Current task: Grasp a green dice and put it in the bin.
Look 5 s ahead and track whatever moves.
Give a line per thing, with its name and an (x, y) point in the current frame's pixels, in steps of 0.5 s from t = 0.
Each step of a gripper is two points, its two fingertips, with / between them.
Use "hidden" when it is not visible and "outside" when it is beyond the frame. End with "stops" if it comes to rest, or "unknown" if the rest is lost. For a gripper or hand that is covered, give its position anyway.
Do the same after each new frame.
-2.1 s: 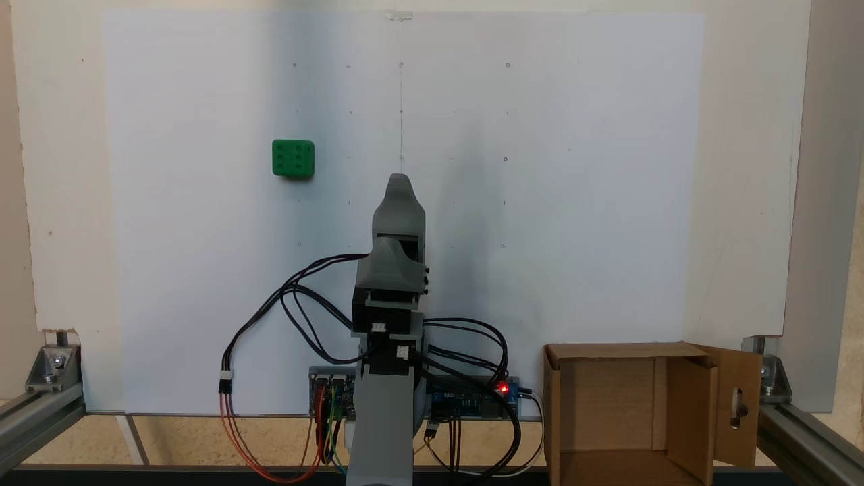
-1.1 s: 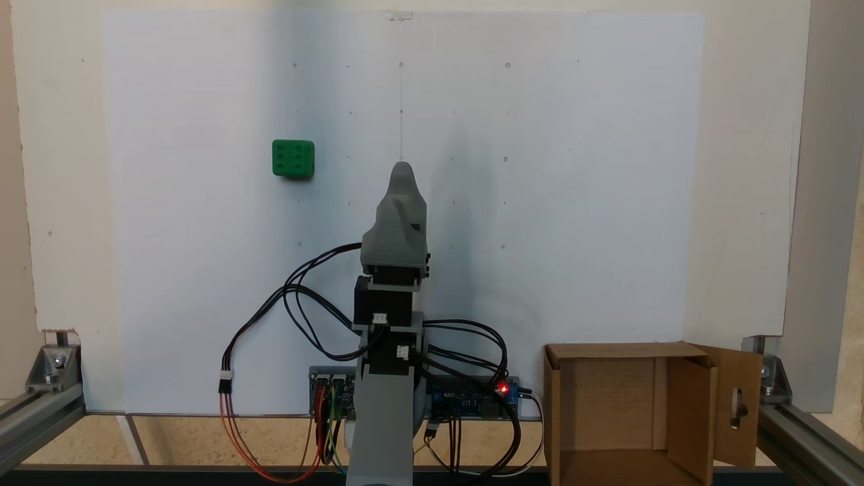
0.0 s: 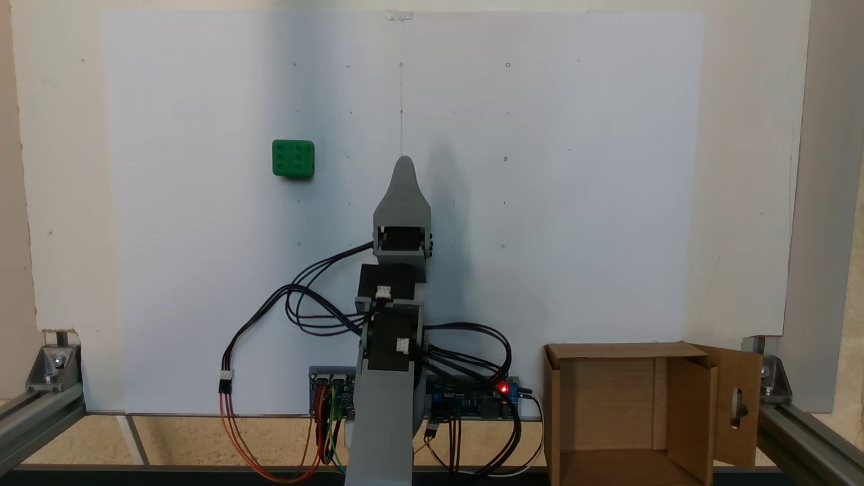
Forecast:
gripper: (389, 150)/(398, 171) (378, 144)/(383, 187) (342, 110)/(341, 166) (278, 86)/(281, 145) (224, 89)/(237, 148) (220, 97)/(231, 155) (226, 97)/(236, 155) (243, 93)/(249, 150) (258, 97)/(262, 151) (265, 103)/(269, 156) (269, 105)/(272, 156)

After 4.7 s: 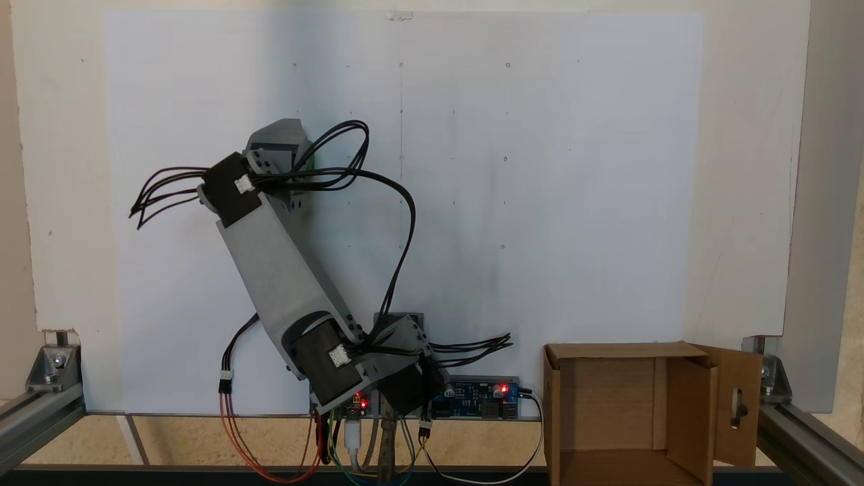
green dice: (293, 159) (293, 159) hidden hidden hidden (545, 248) (613, 364) (633, 397) (643, 396) hidden (635, 392)
gripper: (266, 105)/(270, 157) (269, 102)/(272, 153) (281, 117)/(280, 142) (273, 119)/(272, 146) (418, 88)/(401, 110) (656, 227)/(629, 237) (687, 389)/(658, 394) (707, 409)/(680, 413) (720, 426)/(675, 432) (785, 329)/(724, 329) (489, 73)/(475, 112)

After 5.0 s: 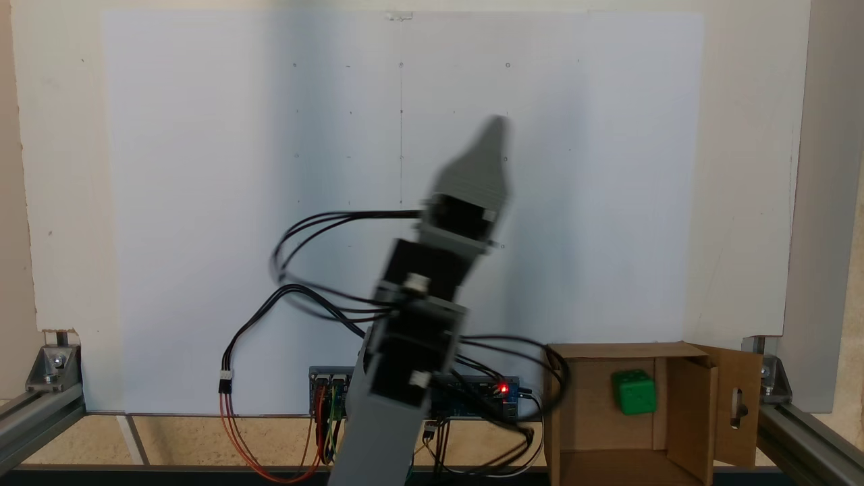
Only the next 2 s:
gripper: (489, 73)/(475, 112) (374, 107)/(382, 134) (379, 144)/(386, 153) (375, 204)/(382, 181) (372, 254)/(379, 211)

